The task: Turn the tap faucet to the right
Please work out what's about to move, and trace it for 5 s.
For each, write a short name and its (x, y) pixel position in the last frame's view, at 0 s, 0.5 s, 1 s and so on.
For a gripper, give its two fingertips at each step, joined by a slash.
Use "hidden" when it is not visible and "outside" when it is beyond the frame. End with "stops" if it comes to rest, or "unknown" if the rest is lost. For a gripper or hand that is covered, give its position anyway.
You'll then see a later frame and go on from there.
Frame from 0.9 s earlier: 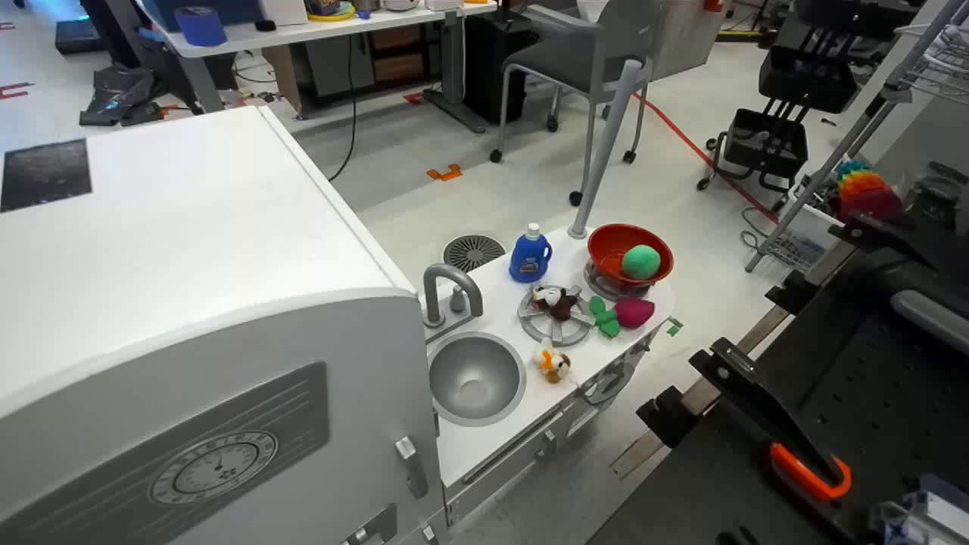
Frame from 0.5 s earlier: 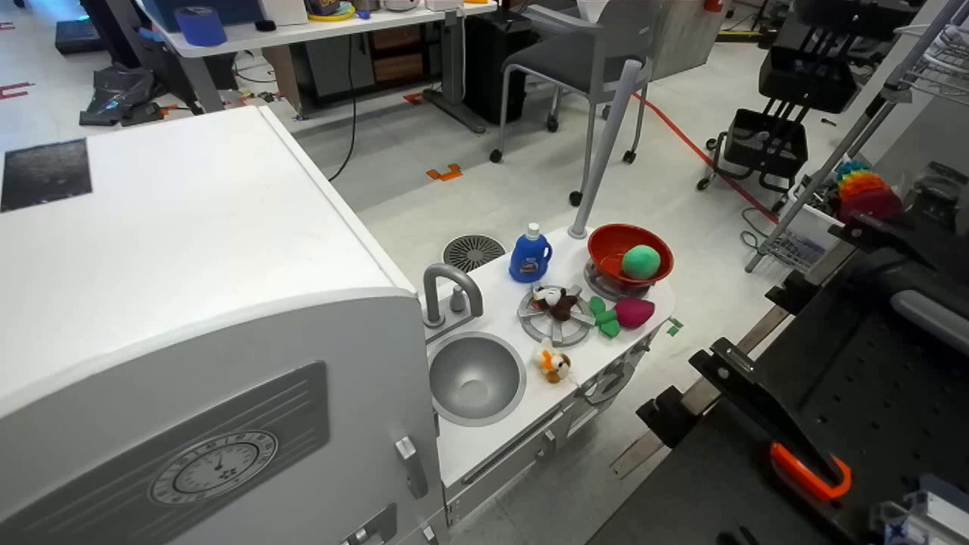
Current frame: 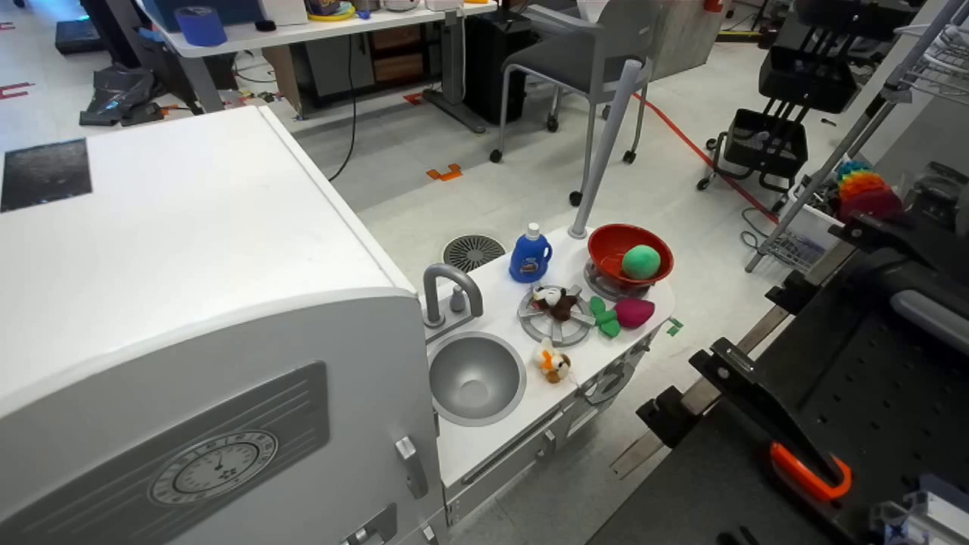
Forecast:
gripper: outside outside outside outside outside/(584, 38) (606, 168)/(551, 206) (568, 230)/(525, 276) (546, 257)/(510, 301) (503, 260)/(470, 304) (491, 259)/(460, 301) (496, 248)/(462, 285)

